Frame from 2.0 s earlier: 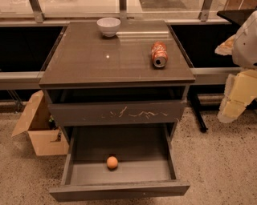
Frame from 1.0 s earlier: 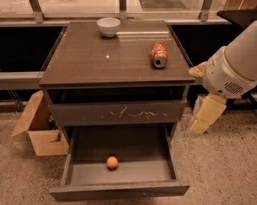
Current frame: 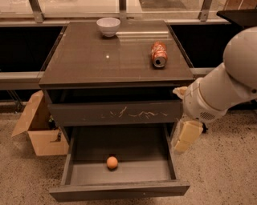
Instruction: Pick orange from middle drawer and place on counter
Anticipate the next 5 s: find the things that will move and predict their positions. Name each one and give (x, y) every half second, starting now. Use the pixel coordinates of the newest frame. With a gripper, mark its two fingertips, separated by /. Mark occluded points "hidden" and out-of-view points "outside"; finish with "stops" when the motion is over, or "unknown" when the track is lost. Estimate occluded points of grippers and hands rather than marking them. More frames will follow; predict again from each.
robot gripper: (177, 152)/(173, 91) (165, 159)/(161, 102) (157, 163)/(151, 111) (154, 165)/(147, 114) (149, 168)/(143, 120) (139, 167)/(133, 125) (135, 167)/(130, 126) (132, 172)/(127, 132) (130, 173)/(125, 135) (127, 172)/(124, 136) (124, 172)/(121, 137)

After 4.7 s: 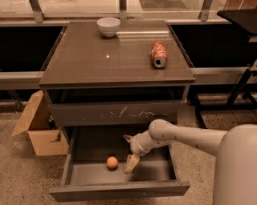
orange: (112, 163) (112, 163) (112, 163) (112, 163) (110, 159) (107, 155) (109, 155) (115, 154) (119, 149) (120, 142) (121, 131)
robot gripper: (126, 172)/(123, 136) (124, 172)/(120, 137) (122, 173)/(119, 138) (118, 173)/(115, 139) (111, 168)/(110, 144) (107, 162)/(105, 148) (109, 162)/(107, 147) (115, 162)/(113, 146) (118, 158)/(116, 141) (120, 152)/(117, 134) (122, 141)/(117, 122)

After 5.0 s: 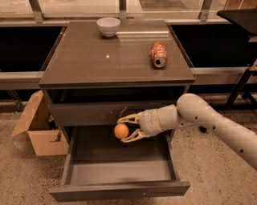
orange: (121, 131) (120, 124) (121, 113) (122, 84) (122, 73) (120, 66) (118, 53) (117, 45) (116, 42) (113, 39) (108, 37)
robot gripper: (122, 141)/(117, 122) (121, 134)/(115, 116) (122, 123)/(115, 104) (124, 95)/(116, 75) (125, 83)/(116, 63) (124, 77)/(115, 57) (120, 63)/(113, 44) (118, 55)/(113, 36) (115, 51)/(113, 32) (112, 49)/(111, 29) (106, 46)/(108, 28)

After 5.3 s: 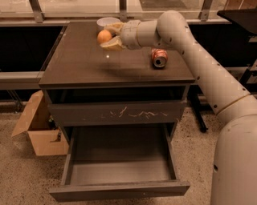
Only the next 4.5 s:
orange: (104, 38) (101, 43) (100, 48) (102, 51) (104, 54) (104, 54) (105, 54) (108, 56) (111, 59) (113, 60)
robot gripper: (101, 46)/(104, 28) (97, 50)/(101, 34) (96, 54)/(101, 40) (98, 57)/(103, 43) (99, 60)/(104, 46) (100, 60)/(105, 46) (101, 60)/(106, 46) (103, 64)/(110, 42) (104, 67)/(114, 37) (106, 70)/(117, 34)

